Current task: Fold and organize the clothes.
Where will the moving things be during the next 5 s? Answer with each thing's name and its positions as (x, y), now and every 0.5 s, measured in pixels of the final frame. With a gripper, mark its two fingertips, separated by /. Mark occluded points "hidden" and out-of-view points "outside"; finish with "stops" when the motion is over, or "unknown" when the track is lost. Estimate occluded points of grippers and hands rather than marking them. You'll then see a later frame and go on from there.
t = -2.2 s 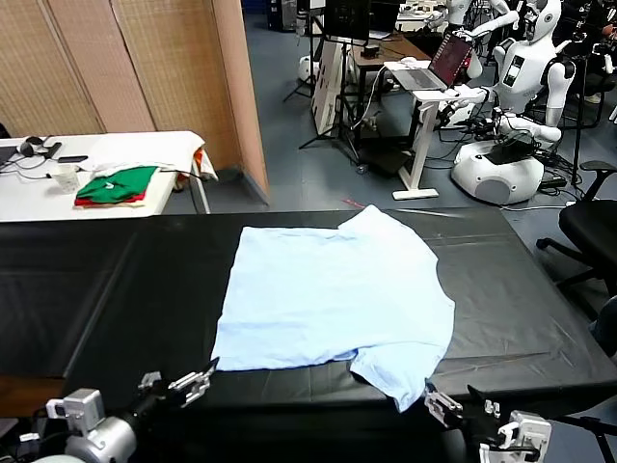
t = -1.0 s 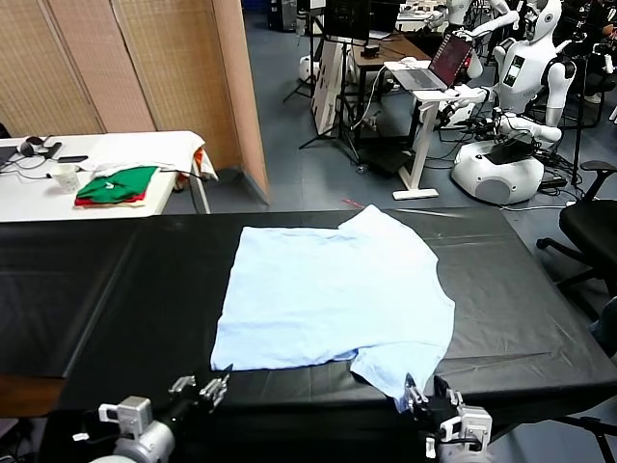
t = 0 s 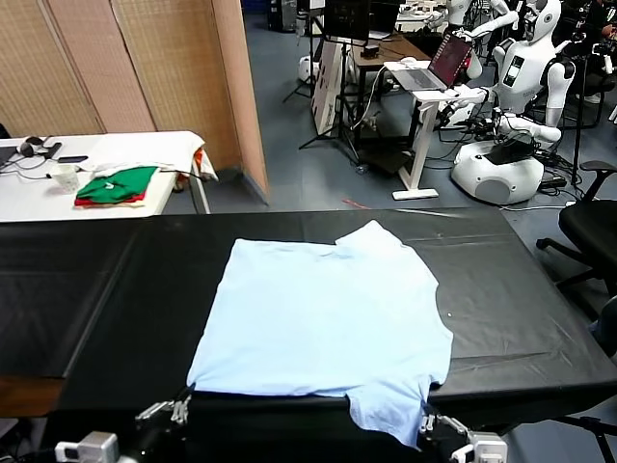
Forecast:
light blue T-shirt: (329, 327) (329, 314) (328, 295) (328, 290) (328, 290) (328, 290) (321, 298) (308, 310) (296, 322) stops
robot's left gripper: (195, 382)/(200, 382) (204, 335)/(208, 335) (209, 306)/(213, 306) (219, 306)/(224, 306) (200, 319)/(237, 321) (199, 334)/(235, 335) (210, 336)/(224, 336) (190, 340)/(193, 341) (167, 375)/(175, 376) (138, 359)/(183, 360) (175, 283)/(211, 283)
robot's right gripper: (421, 371)/(417, 371) (415, 319)/(411, 319) (409, 292)/(406, 293) (416, 302)/(391, 303) (444, 329)/(406, 330) (456, 337)/(421, 336) (437, 337)/(433, 337) (420, 358)/(417, 358) (430, 358)/(399, 361) (433, 297)/(393, 302) (406, 254)/(372, 259)

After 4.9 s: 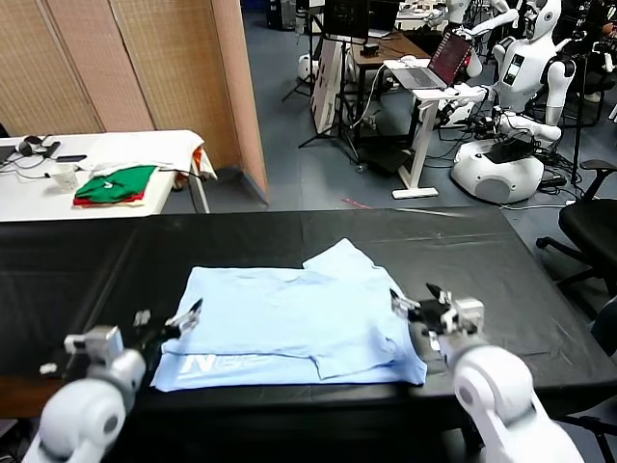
light blue T-shirt: (294, 324) (294, 324) (295, 324) (295, 324) (296, 324) (295, 322) (294, 325) (292, 340) stops
robot's left gripper: (171, 294)/(208, 293) (184, 272)/(216, 272) (184, 272)/(215, 270) (186, 267)/(214, 265) (204, 268)/(207, 268) (196, 261)/(199, 261) (188, 274)/(191, 275) (188, 303)/(192, 303) (186, 321)/(189, 322) (182, 330)/(187, 330) (154, 309)/(192, 309)
robot's right gripper: (411, 258)/(376, 263) (386, 248)/(355, 254) (376, 250)/(346, 256) (369, 252)/(348, 256) (361, 244)/(358, 245) (370, 240)/(367, 241) (389, 271)/(386, 272) (391, 307)/(388, 308) (388, 314)/(385, 315) (395, 312)/(375, 318) (412, 280)/(375, 287)

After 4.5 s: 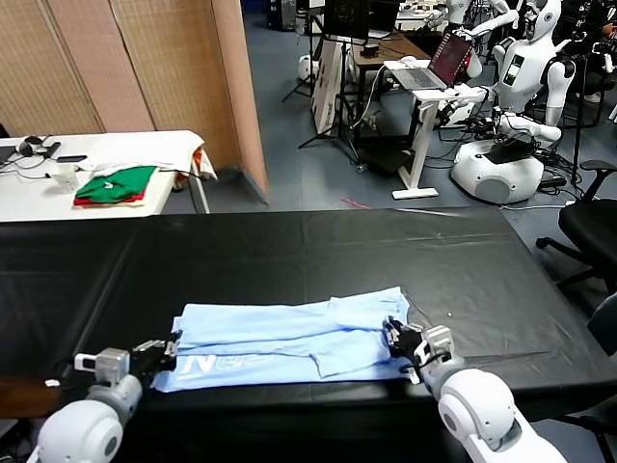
robot's left gripper: (182, 330)/(187, 330) (154, 309)/(192, 309) (166, 305)/(201, 304) (173, 310)/(204, 309) (189, 310)/(192, 310) (178, 308)/(182, 308) (169, 306)/(179, 306) (140, 318)/(178, 314) (148, 341)/(186, 335) (160, 345)/(197, 340) (179, 340)/(184, 339)
robot's right gripper: (395, 312)/(375, 318) (412, 280)/(375, 287) (408, 286)/(374, 289) (402, 288)/(372, 290) (388, 290)/(385, 290) (392, 291)/(389, 291) (407, 280)/(378, 281) (435, 287)/(396, 288) (432, 292)/(392, 294) (427, 291)/(388, 293) (425, 289)/(385, 291)

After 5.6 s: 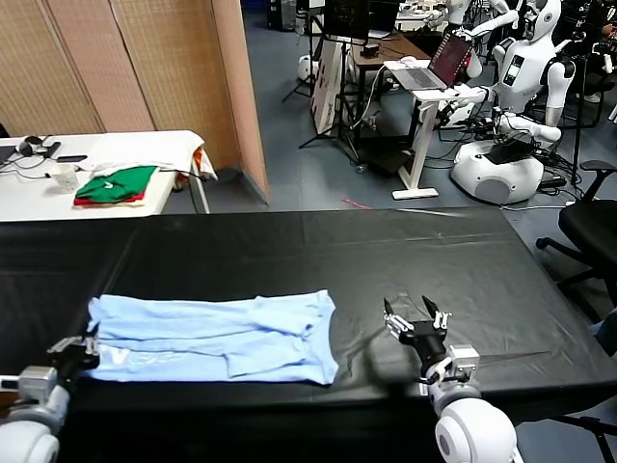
light blue T-shirt: (212, 339) (223, 338) (252, 338) (263, 338) (265, 338) (266, 338) (266, 339) (266, 339) (266, 339) (238, 334) (166, 323)
robot's left gripper: (101, 320)/(107, 321) (150, 311)/(155, 310) (246, 306)/(251, 306) (291, 309)/(296, 309) (298, 312)/(304, 312) (277, 301)/(309, 297) (195, 306)/(230, 305) (192, 323)/(225, 317) (197, 332)/(229, 324) (217, 328)/(221, 327) (152, 308)/(157, 308)
robot's right gripper: (423, 293)/(384, 295) (435, 305)/(395, 305) (460, 322)/(418, 319) (458, 325)/(416, 322) (447, 323)/(405, 322) (400, 318)/(361, 324) (382, 313)/(344, 321) (388, 317)/(349, 324) (388, 316)/(348, 323) stops

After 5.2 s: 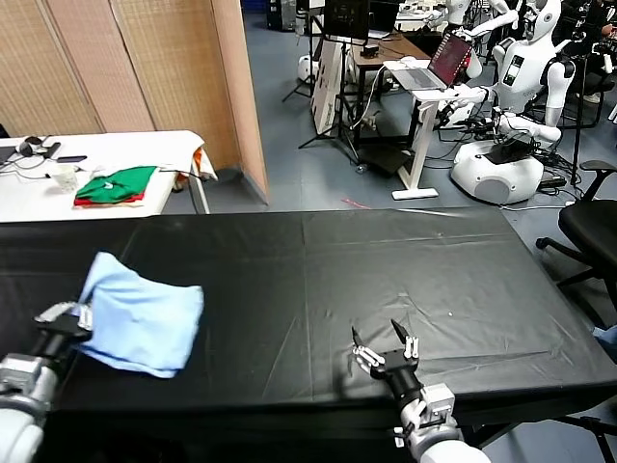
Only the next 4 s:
light blue T-shirt: (138, 318) (141, 321) (217, 323) (236, 328) (236, 328) (264, 327) (284, 326) stops
robot's left gripper: (106, 289)/(112, 290) (126, 290)/(132, 291) (259, 299)/(264, 299) (240, 289)/(278, 292) (195, 292)/(236, 293) (172, 300)/(215, 300) (168, 300)/(211, 300) (166, 309)/(209, 310) (159, 341)/(203, 342)
robot's right gripper: (391, 317)/(351, 324) (392, 324)/(352, 331) (398, 327)/(357, 332) (358, 331)/(321, 336) (315, 323)/(281, 326) (309, 326)/(306, 326) (362, 323)/(342, 325) (402, 321)/(362, 326) (449, 334)/(400, 336)

